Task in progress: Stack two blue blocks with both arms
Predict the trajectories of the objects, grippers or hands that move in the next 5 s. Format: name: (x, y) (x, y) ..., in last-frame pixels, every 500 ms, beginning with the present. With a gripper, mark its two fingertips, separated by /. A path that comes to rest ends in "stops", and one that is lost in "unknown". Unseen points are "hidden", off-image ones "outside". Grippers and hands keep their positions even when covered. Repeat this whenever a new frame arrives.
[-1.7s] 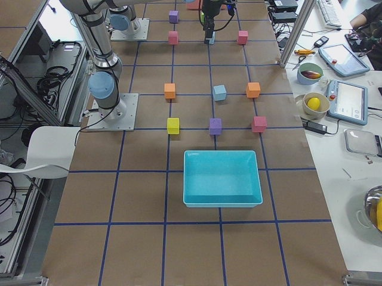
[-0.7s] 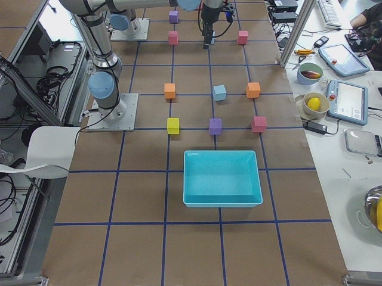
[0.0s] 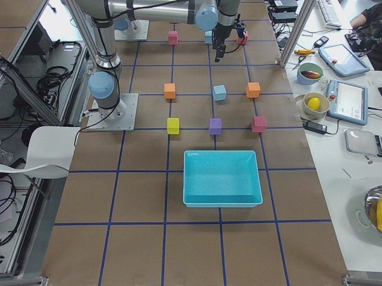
light blue block: (219, 92) (219, 92) (219, 92) (219, 92) (219, 91) (219, 89) (219, 87) (204, 72) (188, 66) (181, 63) (180, 63)
light blue block: (209, 37) (209, 37) (209, 37) (209, 37) (209, 37) (209, 37) (209, 37) hidden (212, 35) (211, 31) (209, 24)
robot's left gripper: outside outside outside outside outside/(205, 0) (206, 2)/(205, 10) (211, 20)/(208, 27) (213, 29)/(210, 37) (211, 34)/(209, 39) (214, 29)/(213, 34) (212, 23)/(211, 27)
robot's right gripper: (215, 50)/(218, 62) (223, 63)/(228, 75) (223, 76)/(228, 88) (218, 84)/(222, 96) (217, 84)/(221, 96) (217, 86)/(220, 96) (219, 83)/(221, 90) (206, 67)/(206, 73) (187, 62)/(186, 67) (180, 58)/(179, 63) (178, 57)/(178, 63)

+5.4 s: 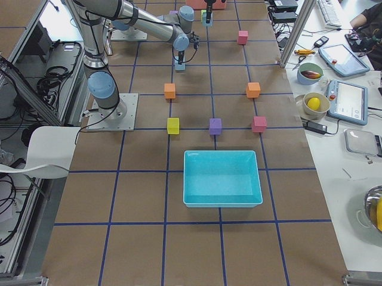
light blue block: (207, 20) hidden hidden hidden (182, 54) stops
robot's left gripper: (208, 19)/(207, 22) (200, 18)/(201, 22) (191, 26)/(191, 29) (183, 38)/(183, 42) (183, 48)/(183, 53) (182, 53)/(182, 58) (181, 54)/(181, 59) (182, 48)/(183, 57) (187, 29)/(189, 37) (195, 1)/(199, 7) outside
robot's right gripper: (180, 53)/(179, 63) (186, 50)/(185, 61) (200, 52)/(199, 64) (208, 54)/(207, 66) (211, 40)/(211, 53) (212, 41)/(212, 52) (212, 40)/(211, 52) stops

